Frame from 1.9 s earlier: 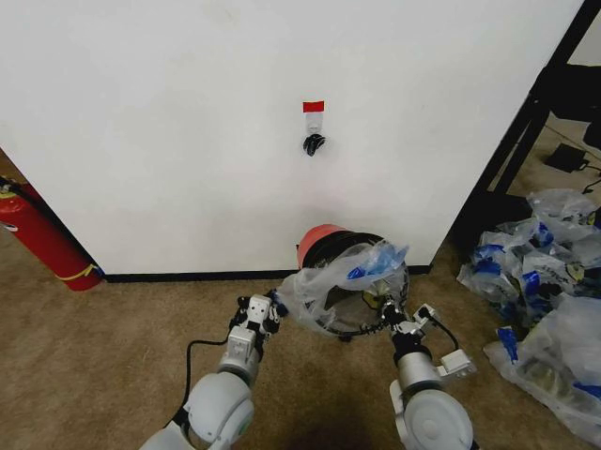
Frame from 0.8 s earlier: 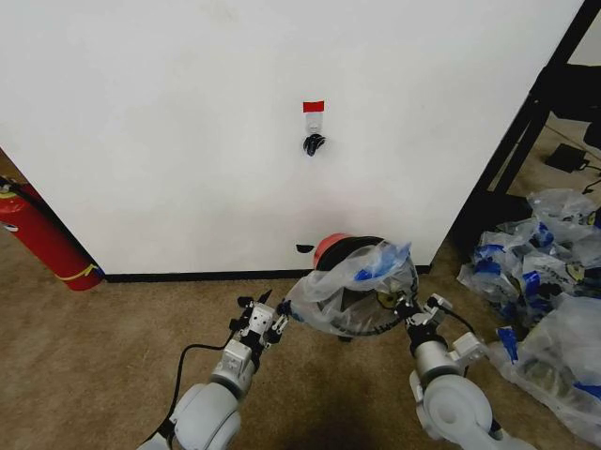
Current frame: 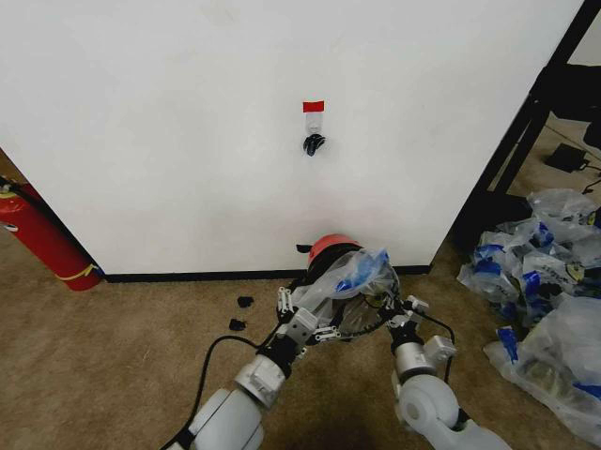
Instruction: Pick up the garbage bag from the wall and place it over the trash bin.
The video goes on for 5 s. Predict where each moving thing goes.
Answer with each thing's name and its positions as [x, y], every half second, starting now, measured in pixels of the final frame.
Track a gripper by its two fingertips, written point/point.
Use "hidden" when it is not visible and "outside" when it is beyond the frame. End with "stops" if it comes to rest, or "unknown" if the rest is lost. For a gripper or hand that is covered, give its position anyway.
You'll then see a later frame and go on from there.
red and black trash bin: [349, 284] [339, 279] [334, 277] [333, 276] [336, 278] [339, 281] [339, 283] [339, 283] [337, 281] [334, 280] [331, 281]
translucent garbage bag with blue handles: [347, 292] [336, 288] [333, 286] [332, 286] [335, 288] [337, 292] [340, 296] [340, 297] [338, 294] [335, 294] [331, 298]
robot's left gripper: [307, 276]/[342, 303] [316, 259]/[348, 282] [317, 253]/[343, 270] [326, 261]/[334, 266] [329, 263]/[329, 264] [308, 251]/[308, 251] [308, 264]/[310, 265] [324, 268]/[345, 284] [324, 268]/[348, 286] [326, 271]/[332, 275] [324, 265]/[324, 265]
robot's right gripper: [385, 280]/[385, 280] [373, 276]/[373, 276] [368, 271]/[368, 271] [369, 272]/[369, 272] [372, 274]/[372, 274] [374, 276]/[373, 276] [376, 275]/[376, 275] [377, 276]/[377, 276] [372, 274]/[372, 274] stops

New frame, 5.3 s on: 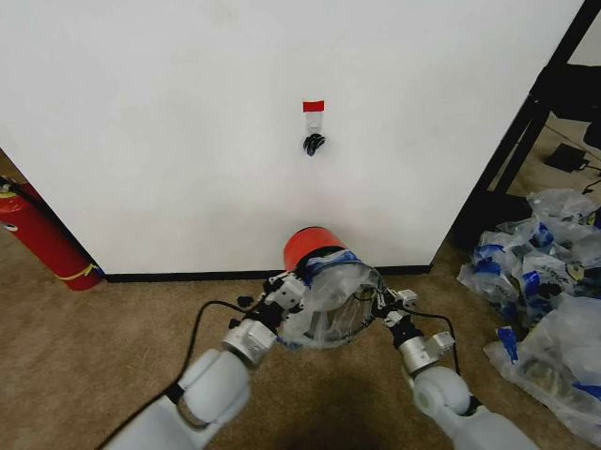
red and black trash bin: [330, 281] [328, 287] [330, 284] [342, 270] [356, 265] [355, 263] [354, 262] [355, 263] [344, 274] [339, 282] [339, 284]
translucent garbage bag with blue handles: [329, 300] [331, 306] [331, 300] [344, 277] [354, 267] [353, 264] [353, 263] [353, 263] [339, 275] [333, 280] [332, 282]
robot's left gripper: [304, 262]/[304, 262] [290, 258]/[290, 259] [280, 249]/[280, 249] [279, 246]/[291, 256] [286, 285]/[319, 309] [283, 281]/[313, 300] [293, 282]/[305, 289] [291, 283]/[291, 284] [268, 288]/[268, 288] [258, 287]/[258, 287] [256, 293]/[257, 293]
robot's right gripper: [369, 272]/[369, 272] [371, 273]/[371, 273] [370, 272]/[370, 272] [389, 263]/[389, 263] [394, 265]/[394, 265] [393, 264]/[393, 264] [393, 263]/[393, 263] [394, 265]/[393, 265] [381, 274]/[381, 274] [376, 284]/[376, 284] [376, 285]/[376, 285]

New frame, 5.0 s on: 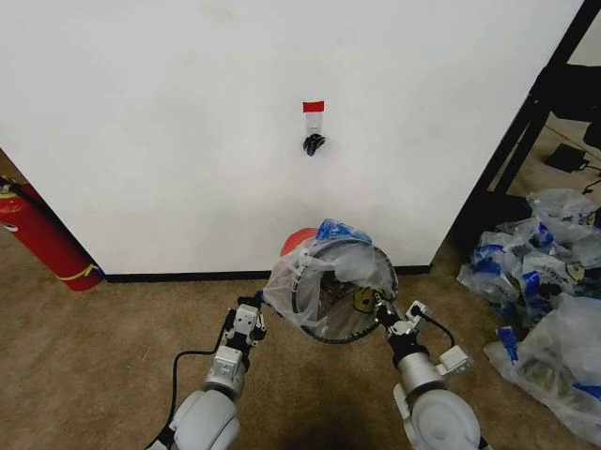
red and black trash bin: [339, 284] [337, 288] [331, 290] [303, 285] [282, 285] [270, 294] [258, 304] [253, 309] [251, 313] [250, 316] [254, 307]
translucent garbage bag with blue handles: [332, 282] [329, 286] [320, 289] [293, 285] [272, 288] [261, 300] [249, 313] [246, 319] [250, 321] [254, 323] [258, 318]
robot's left gripper: [256, 293]/[257, 293] [236, 294]/[258, 300] [250, 289]/[297, 297] [292, 298]/[317, 298] [289, 293]/[293, 293] [268, 283]/[268, 283] [261, 288]/[261, 288] [243, 281]/[243, 281] [248, 290]/[248, 290] [243, 274]/[243, 274] [265, 281]/[265, 281]
robot's right gripper: [376, 285]/[376, 285] [377, 286]/[377, 286] [370, 295]/[370, 295] [334, 280]/[334, 280] [317, 276]/[317, 276] [305, 284]/[305, 284] [296, 295]/[296, 295] [299, 304]/[299, 304] [296, 302]/[296, 302] [295, 307]/[295, 307] [299, 300]/[299, 300]

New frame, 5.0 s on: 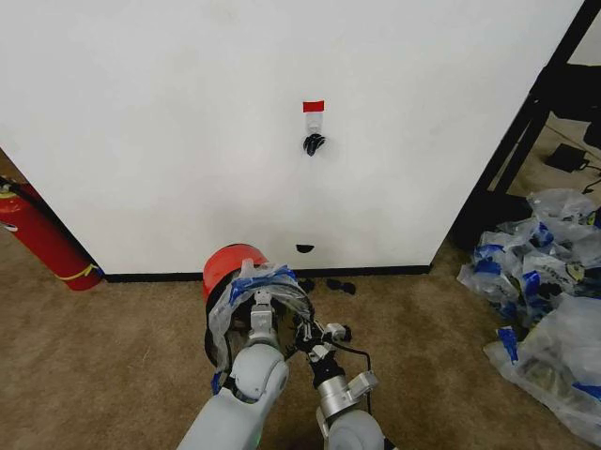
red and black trash bin: [254, 307] [282, 285] [302, 269] [315, 260] [316, 260] [315, 260] [315, 261] [317, 268] [315, 283] [314, 289] [325, 282]
translucent garbage bag with blue handles: [258, 318] [283, 293] [301, 281] [313, 273] [315, 273] [313, 273] [313, 274] [311, 279] [311, 286] [310, 289] [318, 282]
robot's left gripper: [265, 281]/[265, 281] [282, 295]/[282, 295] [262, 291]/[276, 294] [249, 312]/[285, 318] [249, 302]/[292, 308] [257, 307]/[278, 310] [267, 307]/[267, 308] [245, 306]/[246, 306] [252, 298]/[252, 298] [249, 292]/[261, 295] [239, 288]/[268, 308]
robot's right gripper: [299, 300]/[299, 300] [323, 287]/[322, 287] [338, 273]/[338, 273] [352, 268]/[352, 268] [354, 268]/[354, 268] [353, 267]/[353, 267] [352, 268]/[351, 268] [353, 275]/[353, 275] [351, 291]/[350, 291] [351, 291]/[351, 291] [361, 284]/[361, 284]

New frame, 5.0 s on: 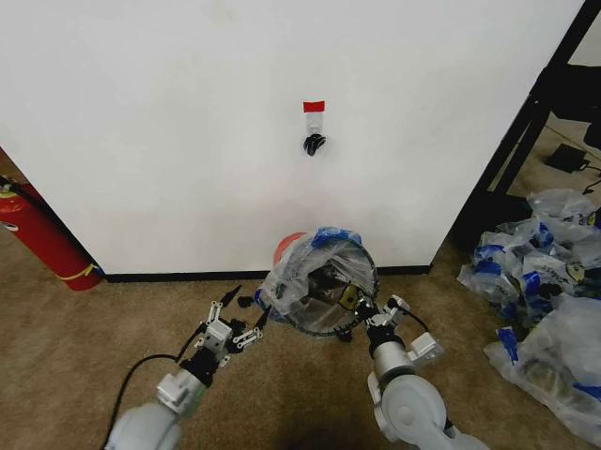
red and black trash bin: [325, 282] [315, 305] [309, 306] [307, 305] [306, 305] [305, 305] [303, 308] [300, 310] [297, 319] [294, 317] [301, 307]
translucent garbage bag with blue handles: [318, 282] [311, 308] [306, 312] [304, 312] [305, 311] [304, 312] [305, 316] [306, 321] [302, 332] [300, 329] [306, 315]
robot's left gripper: [239, 288]/[268, 308] [256, 249]/[296, 278] [275, 263]/[298, 281] [285, 274]/[288, 276] [282, 273]/[297, 285] [273, 270]/[287, 281] [280, 273]/[280, 273] [286, 280]/[286, 280] [265, 283]/[265, 283] [260, 271]/[264, 276] [230, 238]/[255, 255]
robot's right gripper: [361, 284]/[361, 284] [352, 294]/[352, 294] [344, 295]/[344, 295] [344, 292]/[344, 292] [345, 292]/[344, 292] [345, 292]/[344, 292] [345, 292]/[345, 292] [342, 292]/[342, 292] [340, 297]/[340, 297] [339, 296]/[339, 296] [355, 288]/[355, 288]

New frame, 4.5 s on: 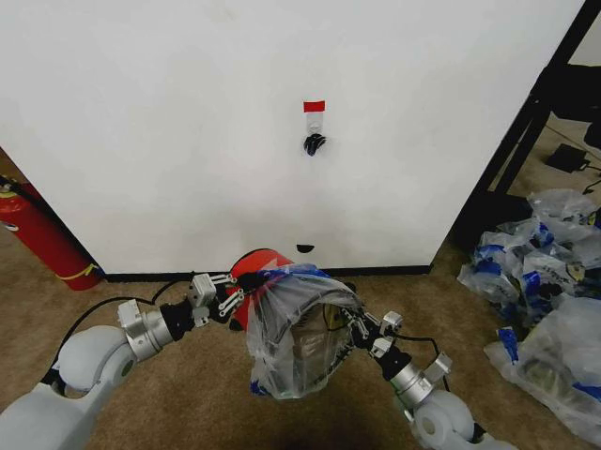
red and black trash bin: [294, 317] [301, 307] [309, 296] [313, 288] [308, 290] [308, 290] [321, 281] [319, 280] [313, 290] [313, 308] [314, 323]
translucent garbage bag with blue handles: [300, 329] [306, 315] [311, 301] [313, 290] [306, 293] [306, 294] [318, 284] [316, 282] [310, 291] [309, 309] [310, 324]
robot's left gripper: [260, 271]/[264, 276] [230, 238]/[255, 255] [240, 266]/[276, 286] [238, 266]/[274, 283] [223, 268]/[258, 282] [190, 254]/[227, 265] [224, 296]/[258, 320] [225, 290]/[258, 311] [207, 282]/[240, 300] [218, 291]/[247, 321] [214, 322]/[233, 366]
robot's right gripper: [339, 296]/[339, 296] [355, 288]/[355, 288] [358, 283]/[358, 283] [353, 283]/[353, 283] [350, 283]/[350, 283] [351, 285]/[351, 285] [365, 278]/[365, 278] [360, 280]/[360, 280] [350, 286]/[350, 286] [355, 300]/[355, 300] [356, 332]/[356, 332]

